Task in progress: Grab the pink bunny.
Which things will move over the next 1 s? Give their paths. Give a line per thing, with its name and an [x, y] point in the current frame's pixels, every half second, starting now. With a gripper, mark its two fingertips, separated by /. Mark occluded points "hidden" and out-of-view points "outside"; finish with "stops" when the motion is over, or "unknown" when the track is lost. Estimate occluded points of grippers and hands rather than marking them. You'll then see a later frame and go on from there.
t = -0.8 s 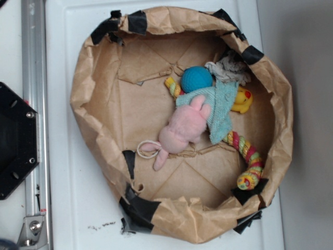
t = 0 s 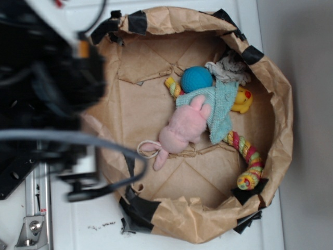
robot's right gripper: [86, 90]/[85, 153] [158, 94]/[175, 139] [175, 111]/[189, 146]

